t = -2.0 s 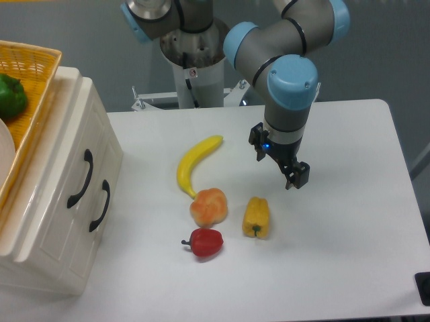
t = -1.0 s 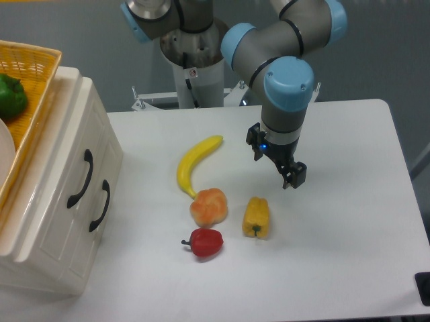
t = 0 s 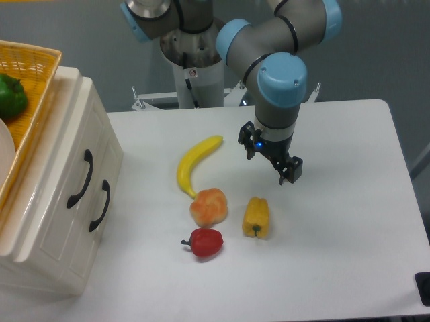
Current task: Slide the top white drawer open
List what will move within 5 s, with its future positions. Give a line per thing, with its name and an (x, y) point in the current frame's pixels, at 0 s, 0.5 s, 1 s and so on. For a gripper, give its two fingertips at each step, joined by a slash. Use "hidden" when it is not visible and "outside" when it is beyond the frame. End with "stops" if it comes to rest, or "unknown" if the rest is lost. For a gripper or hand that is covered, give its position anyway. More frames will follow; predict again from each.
gripper: (282, 180)/(252, 158) (267, 175)/(232, 158) (232, 178)/(196, 166) (213, 180)/(175, 169) (186, 182)/(147, 172) (162, 182)/(123, 172) (148, 184)/(108, 173) (144, 186)/(104, 174) (137, 186)/(96, 175) (134, 185)/(93, 175) (133, 185)/(92, 175)

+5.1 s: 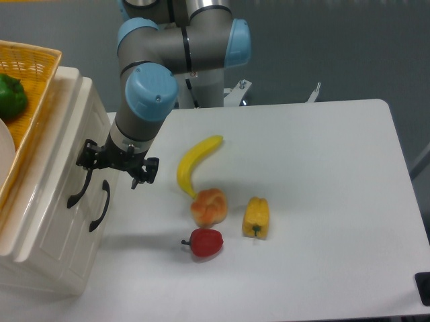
top white drawer: (42, 174) (42, 174) (42, 174) (42, 174) (42, 174) (43, 174) (46, 175) (52, 176) (56, 177) (59, 177) (60, 177)
gripper: (133, 184)/(92, 174) (130, 184)/(89, 174) (130, 184)/(89, 174) (127, 184)/(86, 173) (129, 185)/(88, 175) (129, 185)/(88, 175) (135, 187)/(94, 177) (141, 189)/(100, 180) (143, 191)/(102, 182) (148, 189)/(108, 181) (148, 189)/(108, 180)

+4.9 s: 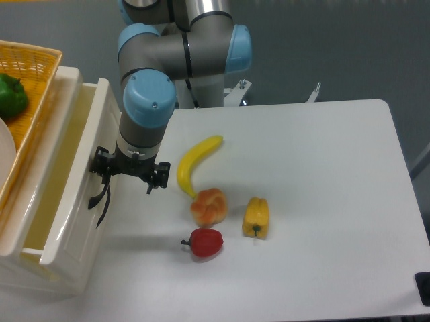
top white drawer: (59, 177) (62, 177) (67, 178) (72, 178) (77, 179) (82, 179) (87, 180) (92, 180) stops
gripper: (147, 189)/(107, 180) (153, 189)/(112, 181) (159, 189)/(119, 181) (167, 190)/(127, 183) (176, 191)/(135, 183) (188, 191)/(147, 184) (194, 191)/(154, 184) (203, 191)/(162, 184) (203, 192)/(163, 186) (199, 194)/(159, 186) (202, 193)/(162, 186)

